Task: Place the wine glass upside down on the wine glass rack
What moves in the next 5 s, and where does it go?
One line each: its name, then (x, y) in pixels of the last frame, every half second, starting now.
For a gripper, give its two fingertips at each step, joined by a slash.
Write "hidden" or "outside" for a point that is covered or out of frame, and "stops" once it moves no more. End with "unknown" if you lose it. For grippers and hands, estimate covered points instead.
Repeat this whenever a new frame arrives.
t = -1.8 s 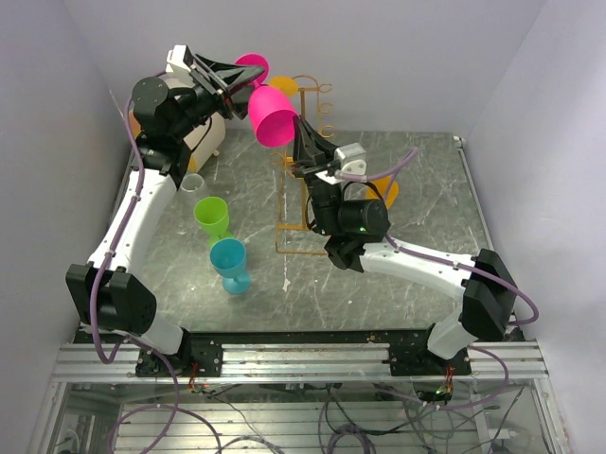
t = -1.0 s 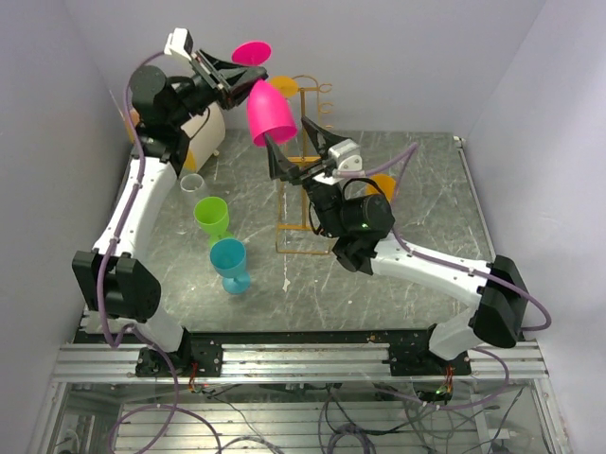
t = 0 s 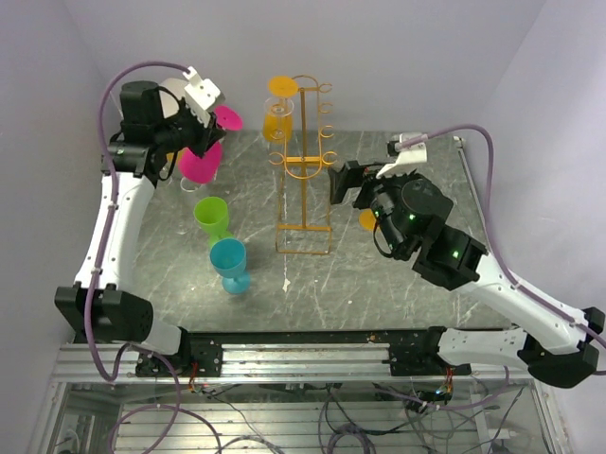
pink wine glass: (207, 149) (224, 146) (239, 143) (251, 147) (256, 150) (261, 150) (264, 154) (276, 156) stops
robot's left gripper: (223, 129)/(225, 132) (240, 131)/(241, 134) (254, 131)/(255, 133) (267, 136)/(267, 138) (272, 140)/(272, 143) (277, 140)/(278, 143) (280, 142)/(281, 147) (278, 145)/(280, 152) (274, 147)/(276, 156) (264, 154)/(267, 164) (232, 150)/(246, 174)
robot's right gripper: (331, 166)/(374, 161) (373, 171)/(411, 180) (391, 187)/(428, 199) (393, 191)/(430, 204) (393, 194)/(430, 206) (392, 194)/(429, 206) (392, 196)/(429, 208) (406, 182)/(431, 191) (393, 188)/(411, 193) (394, 194)/(398, 195) (405, 192)/(406, 192)

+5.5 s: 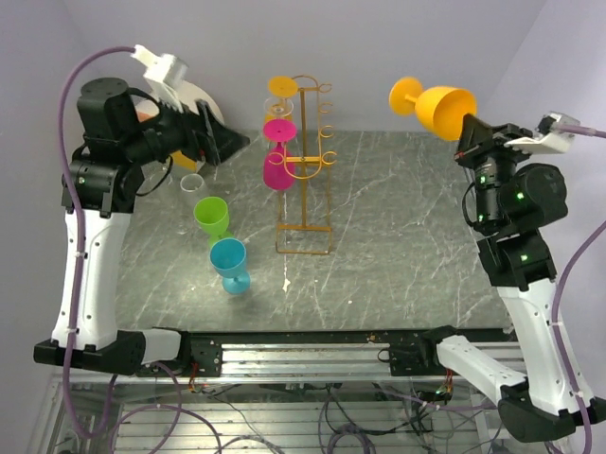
orange wine glass: (437, 108) (370, 92) (303, 93) (273, 99) (262, 100) (247, 111) (218, 143) (224, 166) (236, 172) (243, 172) (252, 175)
robot's left gripper: (223, 128)/(248, 138) (245, 95)/(247, 67) (259, 93)/(256, 60) (265, 91)/(263, 66) (262, 80)/(261, 76) (259, 71)/(259, 70) (233, 116)/(233, 116) (243, 158)/(243, 158) (255, 163)/(255, 163) (262, 162)/(262, 162) (269, 166)/(269, 166)
robot's right gripper: (466, 114)/(468, 115) (402, 99)/(403, 99) (335, 103)/(336, 103) (305, 110)/(307, 109) (291, 113)/(293, 113) (260, 142)/(302, 128) (295, 172)/(341, 155) (351, 169)/(394, 175) (391, 183)/(428, 196) (396, 189)/(433, 203) (395, 194)/(431, 208)

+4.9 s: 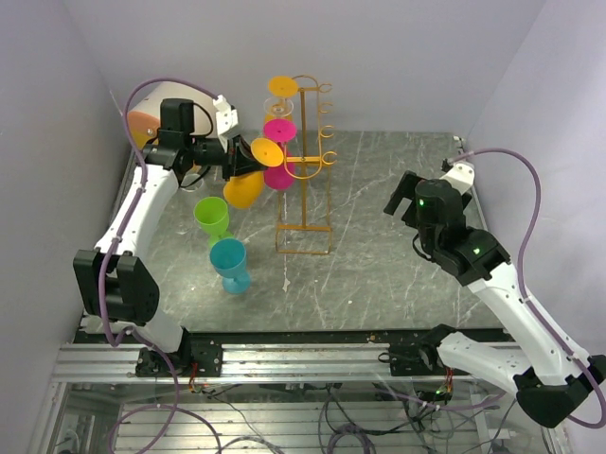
orange wine glass: (251, 175) (258, 176) (266, 179) (274, 181) stops
blue wine glass: (230, 264) (230, 264) (230, 264) (230, 264) (230, 264) (230, 264) (230, 264) (230, 264) (230, 264) (233, 266) (231, 226)
robot's left gripper: (268, 166)/(268, 166) (275, 166)/(275, 167) (276, 166)/(276, 167) (266, 161)/(273, 188) (229, 157)/(248, 184) (181, 175)/(211, 194) (203, 228)/(216, 242) (213, 239)/(220, 244) (215, 239)/(222, 245) (221, 247)/(221, 247) (216, 204)/(216, 204)
robot's right gripper: (395, 194)/(431, 208) (394, 197)/(430, 211) (391, 199)/(427, 212) (370, 221)/(404, 226) (342, 240)/(371, 236) (336, 246)/(364, 242) (336, 245)/(363, 241) (334, 243)/(361, 239) (333, 245)/(361, 240) (337, 245)/(364, 240) (338, 242)/(363, 237)

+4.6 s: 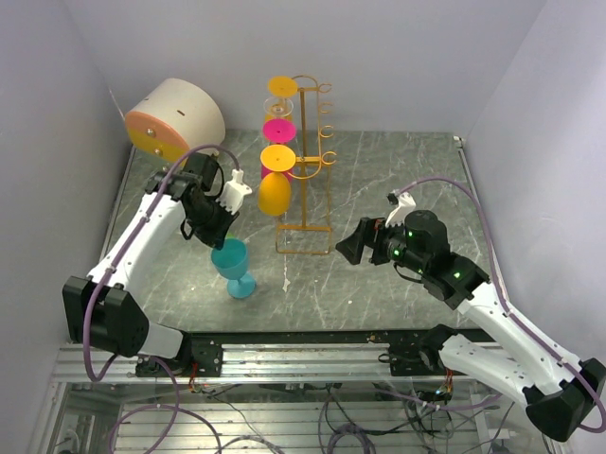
blue wine glass: (233, 267) (231, 219) (251, 147) (261, 92) (258, 96) (264, 103) (266, 107) (266, 109) (265, 108) (280, 101) (348, 83)
robot's left gripper: (222, 247)/(222, 247) (210, 198)/(210, 198) (211, 133)/(211, 133) (216, 91)/(216, 91) (210, 97)/(210, 97) (218, 102)/(218, 102) (222, 107)/(222, 107) (221, 109)/(221, 109) (219, 108)/(219, 108) (196, 95)/(228, 121) (161, 124)/(203, 146)
robot's right gripper: (337, 245)/(364, 240) (339, 239)/(363, 234) (338, 201)/(344, 199) (316, 163)/(307, 159) (310, 110)/(301, 103) (295, 94)/(283, 87) (291, 86)/(282, 81) (291, 82)/(290, 82) (290, 82)/(289, 81) (307, 67)/(306, 67) (374, 43)/(375, 43)

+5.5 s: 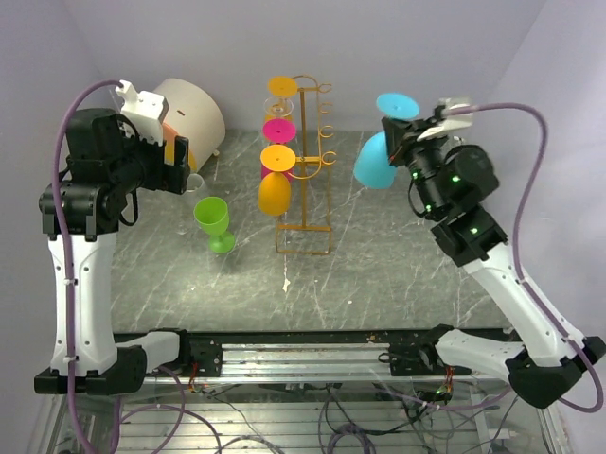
blue wine glass: (383, 145) (359, 166) (347, 177) (339, 180) (334, 179) (325, 176) stops
green wine glass: (214, 223) (214, 223) (214, 223) (214, 223) (214, 223) (214, 223) (214, 223) (214, 223) (212, 220) (215, 204) (200, 149)
robot's left gripper: (148, 158)/(188, 168) (152, 161)/(191, 168) (167, 171)/(202, 180) (171, 175)/(205, 184) (174, 179)/(207, 189) (184, 193)/(213, 202) (196, 195)/(212, 200) (192, 198)/(200, 200) (194, 205)/(197, 206) (207, 200)/(207, 200) (186, 138)/(186, 138)
robot's right gripper: (388, 117)/(390, 117) (355, 143)/(357, 142) (337, 158)/(339, 157) (329, 165)/(330, 163) (326, 163)/(327, 162) (318, 179)/(336, 160) (336, 189)/(365, 167) (357, 213)/(387, 193) (357, 216)/(386, 197) (363, 215)/(392, 195) (370, 208)/(396, 184)

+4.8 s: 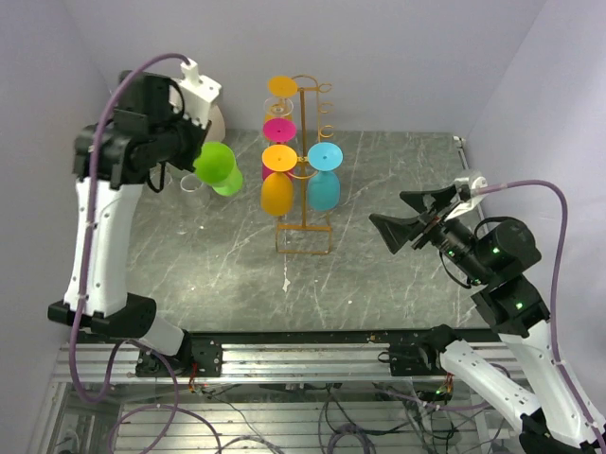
green wine glass: (218, 168) (160, 105) (176, 100) (191, 99) (201, 101) (203, 100) (200, 97) (203, 98) (228, 88) (316, 91) (391, 95)
robot's left gripper: (201, 153)/(201, 153) (127, 100)/(127, 100) (144, 90)/(144, 90) (153, 96)/(153, 96) (162, 98)/(162, 98) (164, 98)/(164, 98) (160, 98)/(160, 98) (163, 99)/(163, 99) (137, 95)/(173, 112) (115, 122)/(159, 135) (145, 148)/(178, 157)
robot's right gripper: (371, 213)/(400, 192) (332, 178)/(333, 173) (270, 114)/(255, 124) (233, 103)/(223, 120) (229, 88)/(219, 105) (221, 79)/(214, 89) (216, 77)/(213, 82) (212, 74)/(211, 76) (233, 69)/(232, 71) (319, 37)/(319, 38) (408, 69)/(411, 69)

